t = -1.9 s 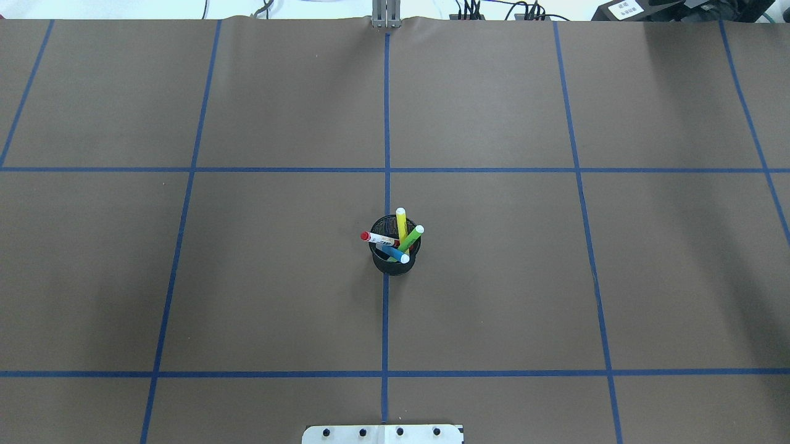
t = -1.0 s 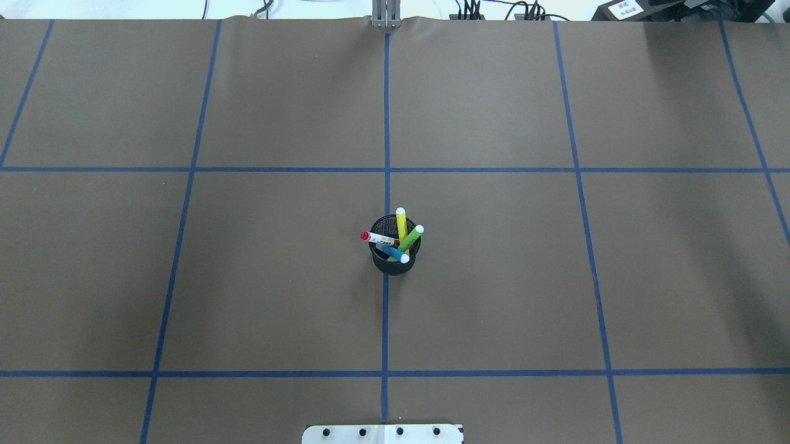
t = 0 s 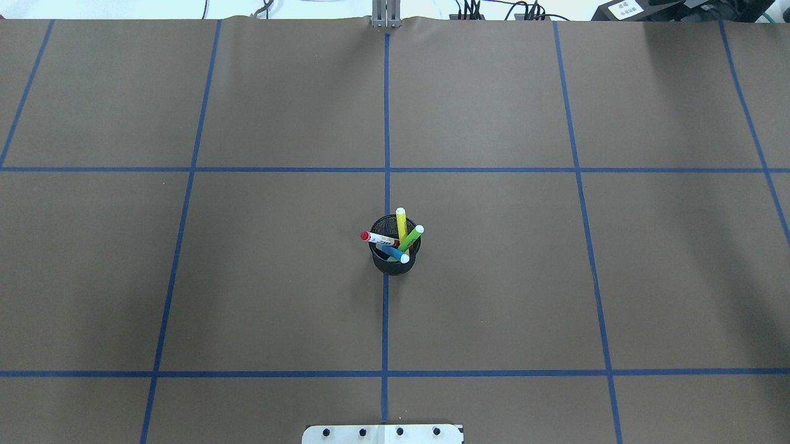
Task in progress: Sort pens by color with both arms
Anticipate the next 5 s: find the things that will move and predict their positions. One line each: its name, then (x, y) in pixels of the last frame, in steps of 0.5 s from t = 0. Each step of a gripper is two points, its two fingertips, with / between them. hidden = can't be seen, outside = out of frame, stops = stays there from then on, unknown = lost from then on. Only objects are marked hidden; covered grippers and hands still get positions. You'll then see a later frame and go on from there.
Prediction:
robot's right gripper: outside outside (692, 184)/(735, 188) (524, 198)/(568, 207) (407, 253)/(454, 254) (384, 254)/(430, 249) (390, 256)/(429, 250) (394, 261)/(425, 255) (396, 262)/(421, 257) (402, 261)/(414, 259) (403, 253)/(412, 251)

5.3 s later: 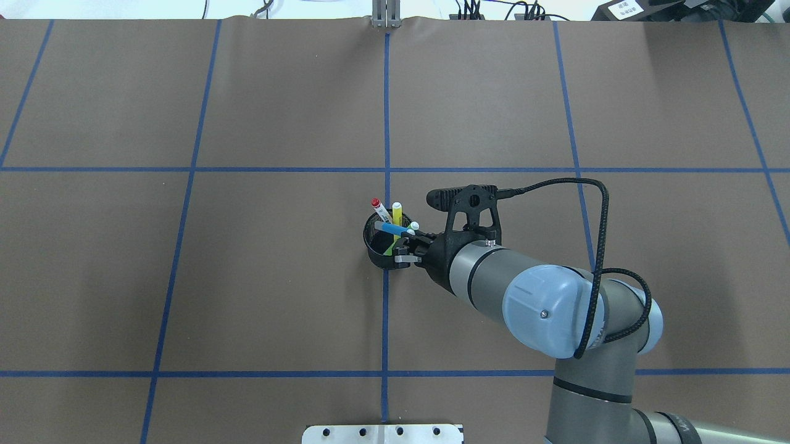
blue pen: (395, 229) (402, 230) (422, 199) (444, 163) (457, 121) (463, 75) (463, 80) (460, 99) (458, 112) stops
robot's left gripper: outside outside outside outside outside outside outside outside outside (120, 160)/(172, 145) (252, 198)/(303, 179)
robot's right gripper: (404, 240)/(413, 238) (413, 242)/(423, 240) (430, 232)/(440, 231) (455, 172)/(465, 172) (464, 98)/(473, 99) (463, 75)/(471, 76) (458, 89)/(466, 90) (462, 102)/(470, 102) (456, 105)/(494, 108) (500, 111)/(544, 116) (576, 74)/(619, 82)

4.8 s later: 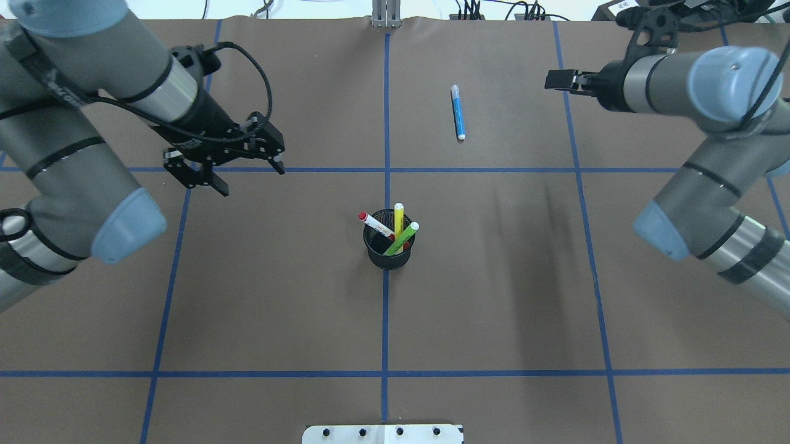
red and white marker: (383, 229) (383, 229) (383, 229) (383, 229) (383, 229) (384, 229) (389, 212) (394, 152) (395, 92) hidden hidden
green pen: (400, 241) (400, 241) (400, 241) (400, 241) (400, 241) (401, 241) (407, 240) (417, 239) stops
yellow pen: (399, 228) (399, 228) (399, 228) (399, 228) (399, 228) (400, 228) (408, 228) (414, 223) (411, 224) (411, 224) hidden
black mesh pen cup: (389, 239) (389, 239) (389, 239) (389, 239) (389, 239) (390, 239) (397, 238) (409, 236) stops
robot's left gripper: (223, 188)/(275, 169) (292, 207)/(340, 187) (317, 211)/(359, 192) (331, 215)/(369, 199) (343, 220)/(375, 208) (361, 216)/(369, 213) (376, 196)/(384, 192) (357, 117)/(364, 112) (378, 88)/(385, 84) (424, 93)/(431, 89) (417, 106)/(423, 103)
robot's right gripper: (547, 85)/(590, 92) (646, 71)/(687, 81) (703, 84)/(739, 95) (705, 87)/(741, 96) (706, 87)/(742, 97) (707, 89)/(743, 99) (707, 89)/(743, 99) (706, 84)/(742, 93) (698, 83)/(736, 90) (688, 97)/(728, 102) (699, 106)/(741, 111)

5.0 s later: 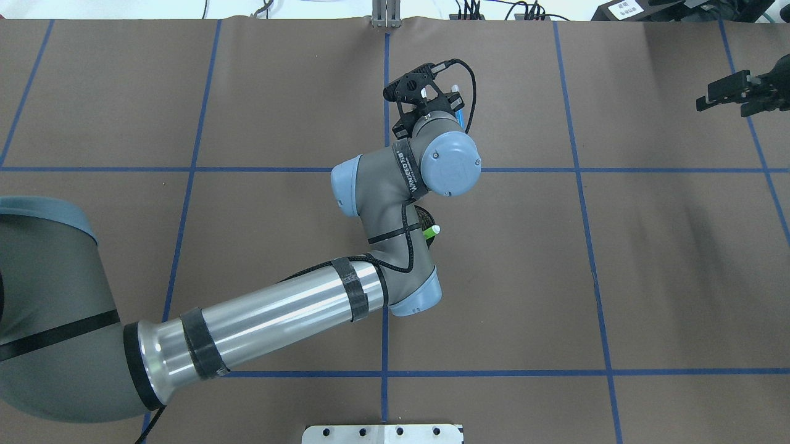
robot's left gripper: (417, 106)/(424, 103) (411, 107)/(417, 103) (411, 109)/(421, 103) (408, 105)/(449, 84) (356, 95)/(400, 74) (253, 90)/(300, 74) (190, 91)/(238, 79) (154, 88)/(203, 79) stops
robot's right gripper: (699, 106)/(741, 111) (700, 107)/(742, 112) (698, 104)/(740, 109) (693, 99)/(734, 104) (621, 98)/(662, 111) (513, 130)/(553, 154) (437, 186)/(479, 210) (422, 220)/(461, 231) (427, 228)/(460, 232) (427, 229)/(455, 232) (422, 226)/(450, 231)

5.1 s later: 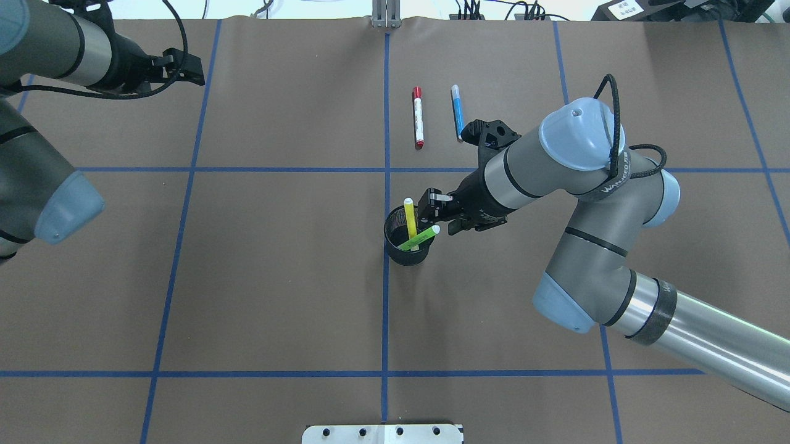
green pen: (417, 239) (417, 239) (415, 240) (412, 233) (420, 198) (421, 103) (420, 59) hidden (388, 109) (388, 118) (388, 122)
robot's left gripper: (151, 90)/(200, 81) (152, 90)/(201, 81) (152, 90)/(201, 81) (151, 89)/(201, 80) (152, 89)/(201, 79) (150, 88)/(200, 79) (148, 90)/(198, 80) (147, 90)/(197, 80) (146, 88)/(195, 78) (147, 87)/(197, 76) (172, 100)/(220, 85)
robot's right gripper: (421, 225)/(448, 230) (421, 226)/(446, 231) (428, 228)/(436, 230) (425, 222)/(433, 224) (439, 180)/(448, 183) (448, 92)/(456, 96) (410, 37)/(418, 41) (387, 72)/(396, 74) (389, 101)/(397, 102) (381, 106)/(404, 110) (399, 105)/(445, 110)

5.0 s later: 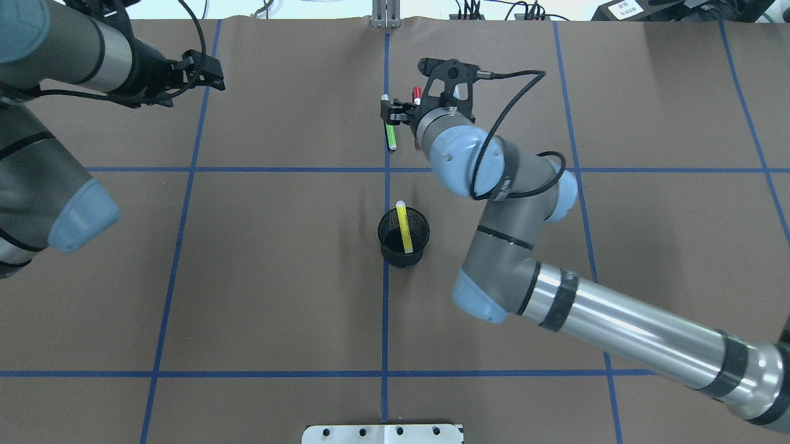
yellow pen: (404, 227) (404, 227) (404, 227) (404, 227) (404, 227) (404, 227) (404, 227) (405, 222) (405, 189) (370, 127) (319, 74)
robot's left gripper: (169, 99)/(218, 84) (250, 136)/(301, 121) (325, 177)/(376, 164) (372, 188)/(421, 175) (389, 199)/(436, 188) (383, 208)/(425, 198) (390, 210)/(413, 205) (399, 206)/(408, 204) (392, 165)/(402, 163) (357, 108)/(368, 105) (305, 57)/(315, 55)
robot's right gripper: (396, 106)/(442, 111) (495, 96)/(540, 101) (556, 105)/(600, 108) (586, 114)/(629, 117) (593, 119)/(636, 121) stops

